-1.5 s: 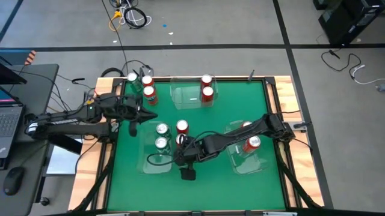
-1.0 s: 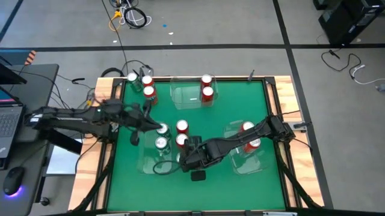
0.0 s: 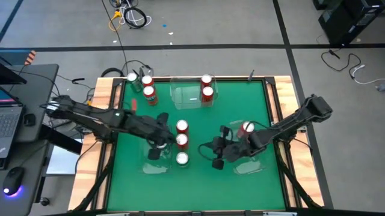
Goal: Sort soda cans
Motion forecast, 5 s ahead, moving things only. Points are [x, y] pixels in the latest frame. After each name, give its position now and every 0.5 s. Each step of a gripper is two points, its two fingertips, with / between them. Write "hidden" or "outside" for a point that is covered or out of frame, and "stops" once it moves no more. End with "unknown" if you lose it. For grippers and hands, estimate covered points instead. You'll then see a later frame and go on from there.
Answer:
robot's left gripper: [177, 141]/[176, 142] [182, 155]/[180, 165] [184, 152]/[181, 170] [185, 153]/[182, 170] [186, 150]/[184, 167] [185, 154]/[182, 172] [185, 154]/[183, 171] [184, 152]/[182, 169] [186, 154]/[184, 171] [185, 155]/[183, 168] [175, 142]/[175, 156]
robot's right gripper: [205, 145]/[205, 145] [207, 148]/[207, 148] [206, 151]/[206, 151] stops

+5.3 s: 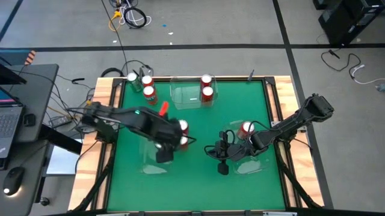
robot's left gripper: [169, 133]/[172, 147] [138, 119]/[144, 130] [142, 122]/[147, 133] [146, 126]/[150, 136] [147, 127]/[151, 137] [147, 128]/[152, 138] [142, 129]/[147, 142] [140, 123]/[146, 137] [134, 105]/[141, 120] [129, 92]/[136, 106] [128, 83]/[138, 94]

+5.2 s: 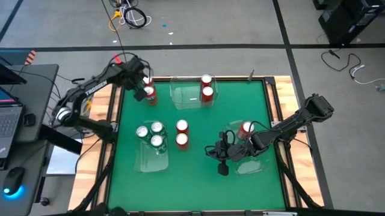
robot's left gripper: [130, 83]/[140, 93] [128, 75]/[139, 83] [128, 75]/[140, 82] [128, 71]/[140, 78] [129, 72]/[141, 80] [128, 74]/[140, 81] stops

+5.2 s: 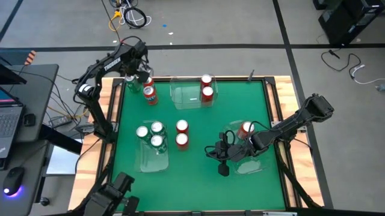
green soda can: [132, 83] [132, 83] [134, 76] [135, 68] [143, 63] [165, 81] [175, 114] [158, 133] [141, 147] [144, 149] hidden
robot's left gripper: [125, 75]/[138, 81] [126, 78]/[138, 85] [127, 78]/[136, 84] [123, 67]/[132, 74] [136, 55]/[146, 63] [157, 70]/[164, 81] [168, 103]/[172, 117] [151, 120]/[156, 133] [130, 136]/[136, 148] [137, 139]/[141, 151] [142, 138]/[144, 150]

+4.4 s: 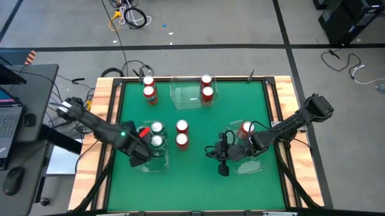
robot's left gripper: [135, 138]/[139, 150] [142, 138]/[145, 151] [142, 139]/[144, 151] [141, 141]/[144, 155] [141, 140]/[145, 156] [141, 137]/[144, 153] [139, 136]/[142, 150] [145, 136]/[149, 151] [158, 142]/[161, 152] [163, 146]/[162, 153] [158, 136]/[159, 143]
robot's right gripper: [206, 156]/[206, 156] [206, 156]/[206, 156] [206, 156]/[206, 156] [206, 156]/[206, 156] [206, 156]/[206, 156] [206, 156]/[206, 156] [204, 154]/[204, 152] [201, 155]/[202, 149] [193, 157]/[195, 146] [190, 148]/[194, 134] [190, 146]/[193, 133]

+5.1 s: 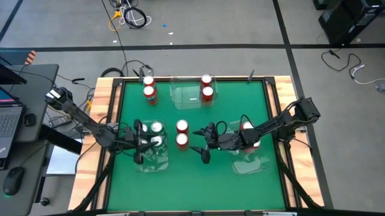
red soda can: [182, 142] [182, 142] [182, 142] [181, 142] [178, 143] [176, 146] [173, 136] hidden hidden hidden hidden
robot's right gripper: [189, 146]/[193, 133] [186, 144]/[191, 131] [185, 146]/[190, 132] [182, 150]/[187, 137] [174, 149]/[180, 136] [173, 152]/[177, 141] [169, 139]/[175, 127] [178, 92]/[187, 83] [186, 79]/[195, 75] [188, 81]/[197, 78] [189, 82]/[199, 78]

